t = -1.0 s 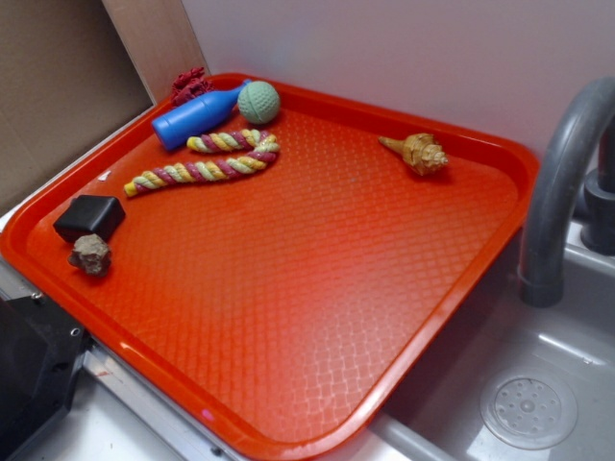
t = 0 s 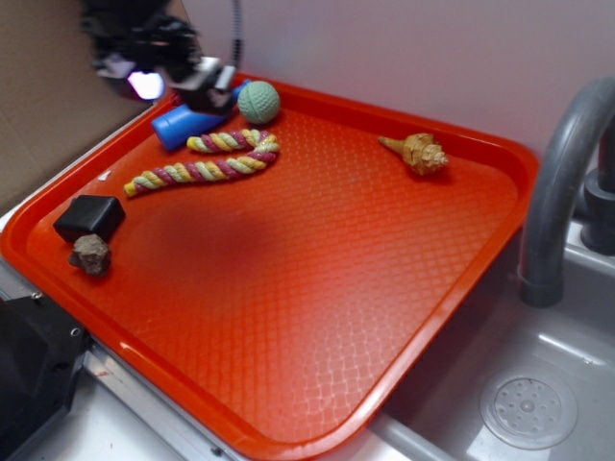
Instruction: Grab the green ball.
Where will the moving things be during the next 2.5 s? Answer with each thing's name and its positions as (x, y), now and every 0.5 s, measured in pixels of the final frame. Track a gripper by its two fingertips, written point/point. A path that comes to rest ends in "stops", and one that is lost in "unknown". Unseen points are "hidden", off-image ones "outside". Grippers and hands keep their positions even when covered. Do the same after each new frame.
green ball: (258, 102) (258, 102) (259, 103) (259, 104) (258, 107) (208, 81)
multicolored twisted rope: (213, 161) (213, 161) (213, 161) (213, 161) (213, 161) (208, 173)
robot's right gripper: (161, 87)/(216, 96) (223, 73)/(274, 82) (233, 69)/(283, 75) (252, 84)/(289, 92) (253, 89)/(279, 96) (216, 83)/(239, 86)

